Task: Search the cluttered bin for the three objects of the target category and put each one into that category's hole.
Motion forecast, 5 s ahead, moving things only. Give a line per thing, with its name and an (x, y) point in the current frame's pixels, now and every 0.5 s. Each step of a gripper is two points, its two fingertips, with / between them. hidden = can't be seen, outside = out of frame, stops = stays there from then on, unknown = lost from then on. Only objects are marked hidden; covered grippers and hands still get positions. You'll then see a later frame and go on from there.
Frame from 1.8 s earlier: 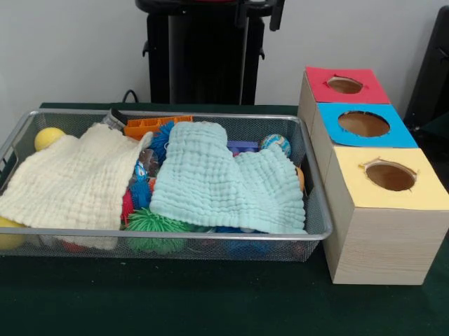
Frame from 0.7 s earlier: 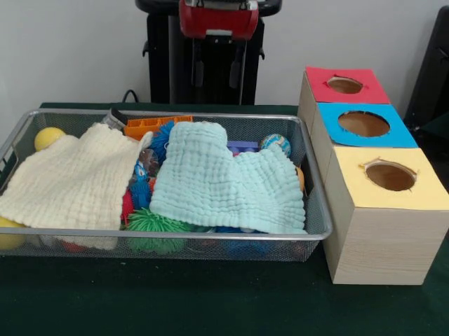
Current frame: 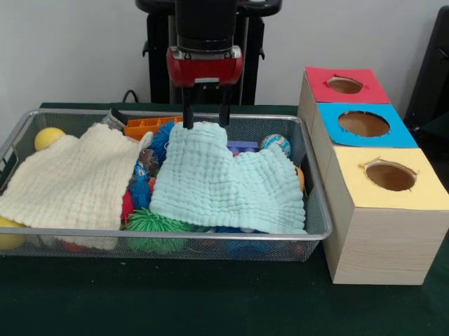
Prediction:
light blue cloth: (224, 183) (224, 183) (225, 184) (230, 187) (230, 188) (232, 189) (231, 188) (229, 183) (232, 174) (242, 163) (255, 152)
gripper: (217, 124)/(191, 126) (225, 147)/(201, 151) (226, 169)/(204, 174) (230, 186)/(208, 192) (229, 191)/(207, 197) (216, 194)/(216, 194) (217, 194)/(217, 194) (213, 176)/(213, 176) (223, 150)/(223, 150) (247, 134)/(247, 134) (258, 124)/(258, 124)

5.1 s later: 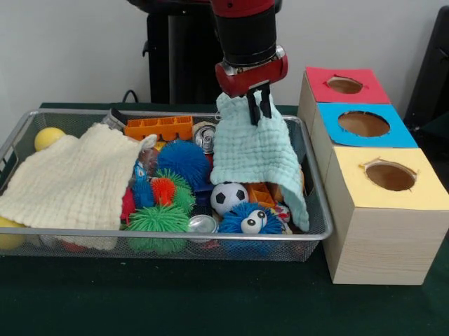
light blue cloth: (257, 150) (270, 151) (270, 154) (267, 155) (265, 154) (263, 152) stops
gripper: (261, 123)/(261, 123) (270, 126)/(270, 126) (274, 132)/(270, 135) (279, 131)/(259, 140) (276, 130)/(256, 139) (270, 126)/(250, 134) (263, 129)/(241, 137) (244, 134)/(221, 141) (221, 141)/(198, 147) (199, 145)/(176, 149) (188, 152)/(165, 156)

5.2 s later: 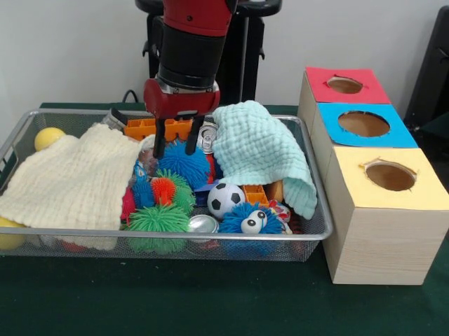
gripper: (185, 154)/(163, 158) (175, 156)/(154, 160) (171, 164)/(149, 168) (167, 169)/(145, 173) (161, 168)/(140, 171) (158, 172)/(137, 175) (158, 178)/(137, 182) (157, 181)/(136, 185) (156, 181)/(136, 185) (148, 186)/(148, 186) (146, 184)/(146, 184)

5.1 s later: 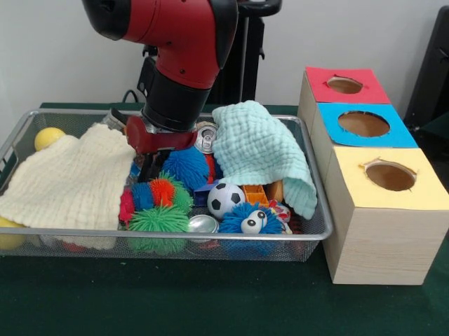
gripper: (146, 184)/(146, 184) (141, 172)/(141, 172) (130, 139)/(130, 139) (130, 132)/(130, 132) (137, 142)/(137, 142) (137, 148)/(137, 148) (145, 149)/(123, 150) (144, 152)/(120, 153) (154, 163)/(130, 165) (156, 169)/(132, 171) (157, 175)/(134, 178)

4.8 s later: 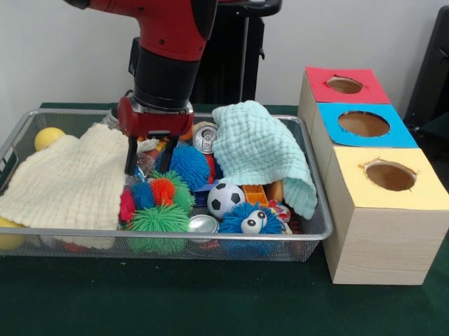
gripper: (157, 173)/(134, 175) (159, 178)/(137, 182) (166, 178)/(143, 182) (176, 175)/(155, 179) (169, 175)/(148, 179) (167, 172)/(147, 175) (161, 165)/(141, 168) (154, 165)/(135, 167) (152, 174)/(132, 177) (145, 182)/(145, 182) (149, 184)/(149, 184)

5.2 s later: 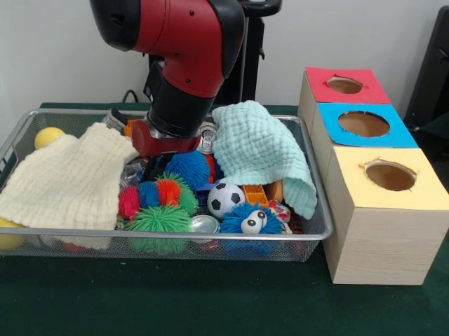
gripper: (149, 184)/(149, 184) (144, 170)/(144, 170) (133, 133)/(133, 133) (132, 132)/(132, 132) (132, 147)/(132, 147) (140, 148)/(128, 149) (146, 148)/(123, 149) (155, 153)/(133, 155) (161, 161)/(138, 163) (158, 162)/(136, 165) (161, 164)/(139, 167)

